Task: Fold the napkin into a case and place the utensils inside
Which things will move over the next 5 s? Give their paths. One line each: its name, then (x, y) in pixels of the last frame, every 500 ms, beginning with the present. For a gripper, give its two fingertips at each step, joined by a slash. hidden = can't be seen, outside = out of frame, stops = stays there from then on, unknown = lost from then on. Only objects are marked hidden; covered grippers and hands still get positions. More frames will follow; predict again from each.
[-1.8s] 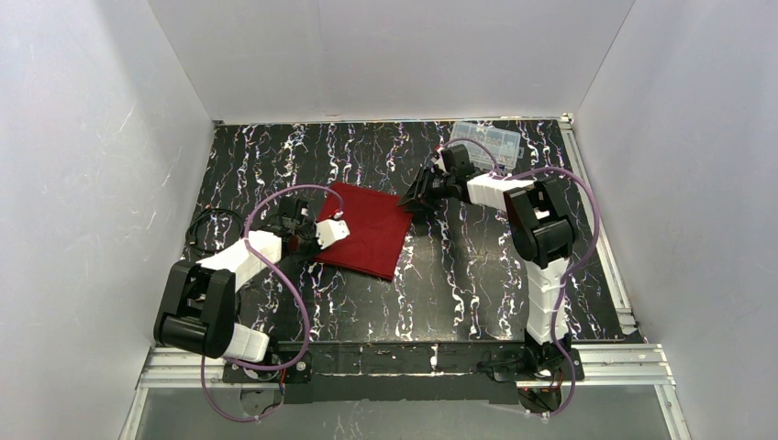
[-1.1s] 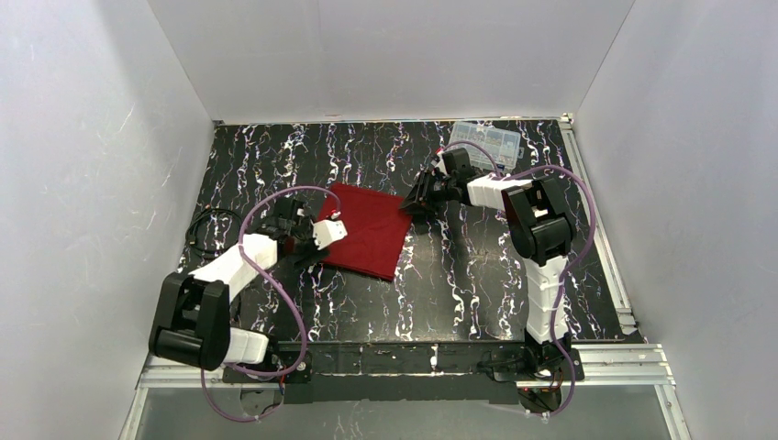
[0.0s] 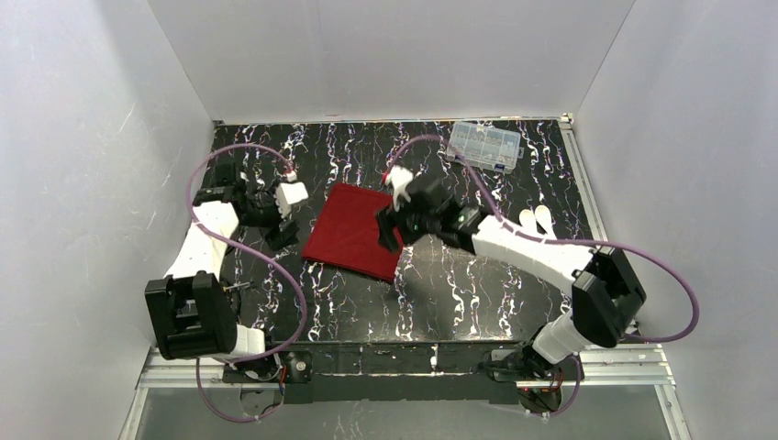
left gripper: (272, 249)/(297, 238) (271, 243)/(292, 235) (271, 244)/(292, 238) (279, 254)/(303, 247) (283, 263)/(307, 249) (287, 268)/(309, 255) (291, 270)/(311, 255) (309, 283)/(325, 256) (314, 278)/(327, 247) (322, 279)/(333, 252) (334, 282)/(339, 251)
right gripper: (381, 227)/(393, 252) (373, 259)/(394, 278) (366, 284)/(394, 299) (363, 287)/(389, 301) (364, 284)/(388, 297) (368, 278)/(387, 290) (372, 276)/(387, 285) (383, 272)/(394, 282) (390, 262)/(397, 271) (387, 251)/(395, 259) (385, 246)/(394, 255)

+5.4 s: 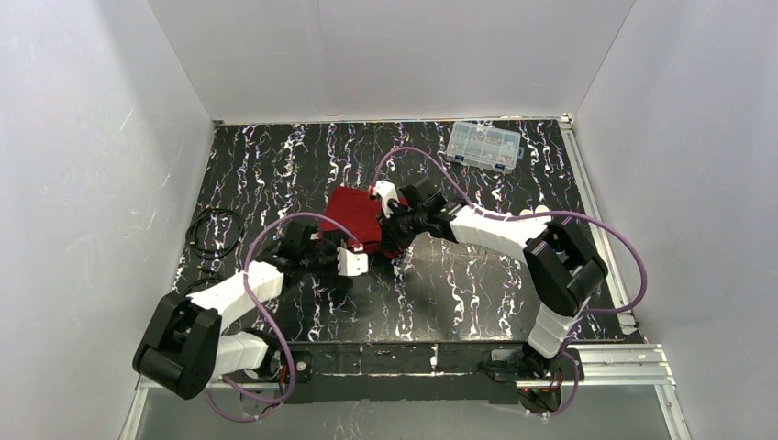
red cloth napkin: (365, 224) (366, 222) (369, 221) (370, 233) (367, 286) (366, 297) (368, 286) (369, 279) stops
left gripper: (340, 283)/(343, 249) (342, 272)/(345, 250) (340, 265)/(343, 250) (335, 261)/(337, 251) (315, 281)/(317, 276) (316, 277)/(320, 272) (328, 254)/(333, 250) (334, 236)/(343, 230) (325, 226)/(349, 213) (320, 229)/(343, 213) (319, 232)/(335, 219)
right gripper: (385, 246)/(394, 254) (389, 243)/(397, 251) (394, 242)/(402, 250) (399, 246)/(407, 252) (401, 265)/(410, 269) (402, 260)/(411, 264) (405, 244)/(413, 248) (408, 230)/(416, 234) (410, 220)/(421, 227) (408, 222)/(420, 229) (409, 228)/(419, 235)

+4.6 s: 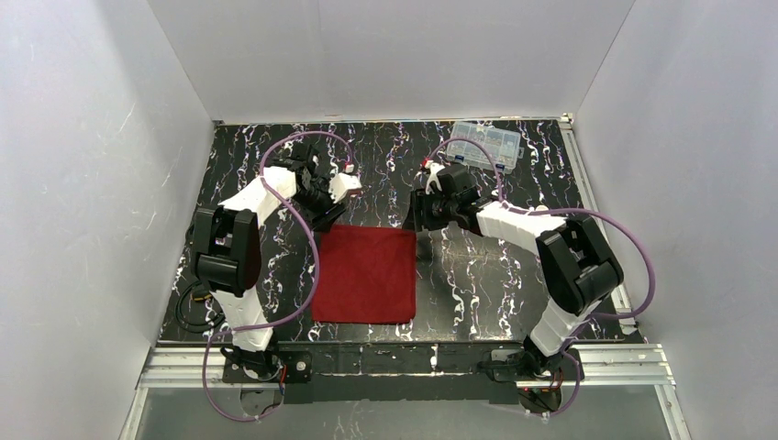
left gripper: (319, 231)/(340, 215) (320, 232)/(333, 220) (321, 229)/(329, 223) (321, 225)/(328, 221) (335, 239)/(351, 236) (371, 280)/(388, 271) (397, 303)/(410, 293) (404, 306)/(416, 297) (409, 312)/(422, 298) (362, 268)/(393, 259) (342, 239)/(367, 223)

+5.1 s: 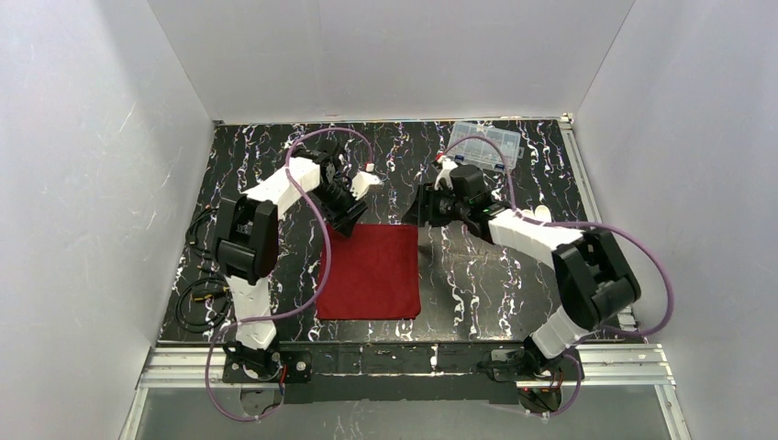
left gripper: (342, 235)/(361, 215) (336, 232)/(354, 216) (330, 229)/(348, 217) (324, 218)/(342, 207) (313, 200)/(329, 186) (330, 238)/(339, 232) (328, 238)/(336, 233) (324, 230)/(334, 222) (306, 215)/(324, 198) (294, 268)/(317, 249) (295, 304)/(312, 289)
right gripper: (406, 216)/(421, 226) (399, 227)/(415, 234) (394, 236)/(411, 241) (394, 236)/(411, 241) (394, 236)/(411, 241) (394, 236)/(411, 241) (393, 236)/(410, 241) (395, 227)/(412, 233) (401, 201)/(418, 212) (403, 251)/(423, 271) (386, 289)/(411, 306)

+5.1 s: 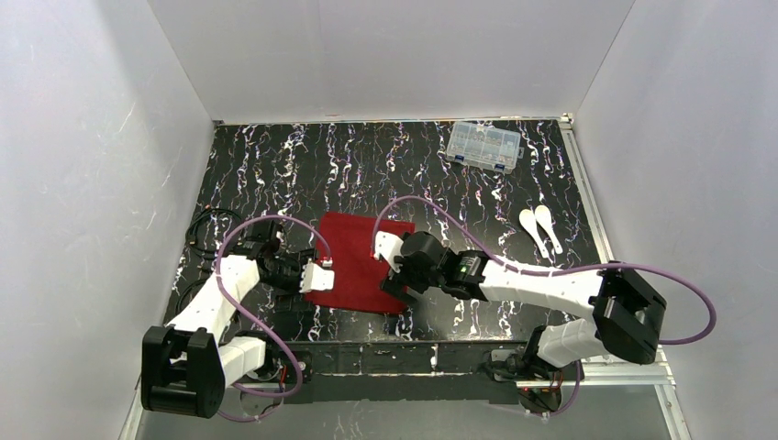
left gripper: (299, 309)/(312, 293) (299, 320)/(316, 297) (303, 315)/(320, 290) (308, 307)/(322, 283) (310, 302)/(323, 281) (313, 299)/(324, 280) (314, 300)/(325, 282) (314, 301)/(324, 284) (325, 295)/(334, 280) (341, 295)/(353, 283) (347, 294)/(361, 283)
right gripper: (382, 286)/(410, 303) (389, 306)/(413, 318) (387, 310)/(408, 321) (384, 310)/(403, 322) (382, 310)/(399, 322) (387, 303)/(400, 312) (391, 298)/(401, 305) (392, 291)/(402, 298) (395, 281)/(404, 287) (397, 271)/(407, 277) (402, 272)/(412, 277)

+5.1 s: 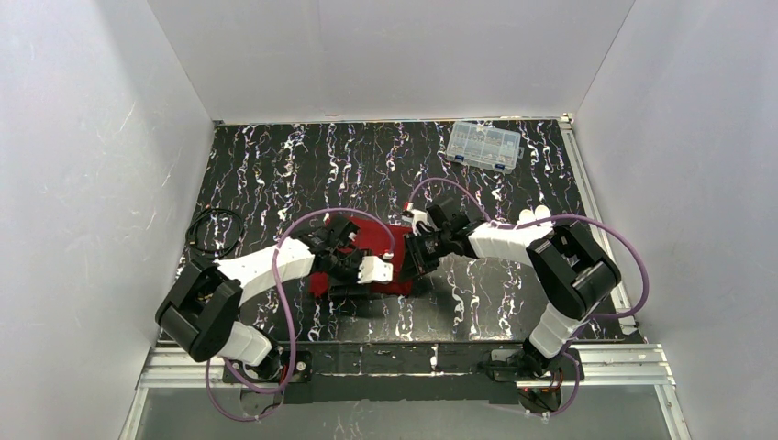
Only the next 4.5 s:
left gripper: (348, 293)/(362, 283) (343, 269)/(362, 264) (346, 271)/(359, 266) (348, 268)/(359, 263) (349, 266)/(360, 261) (349, 266)/(360, 261) (350, 265)/(360, 261) (351, 265)/(360, 260) (354, 262)/(362, 257) (355, 260)/(363, 255)
right gripper: (404, 273)/(413, 278) (404, 272)/(415, 277) (399, 263)/(415, 268) (412, 254)/(430, 264) (407, 279)/(426, 287) (408, 275)/(424, 283) (408, 275)/(421, 283) (408, 275)/(420, 282) (410, 267)/(424, 277) (408, 263)/(423, 273)

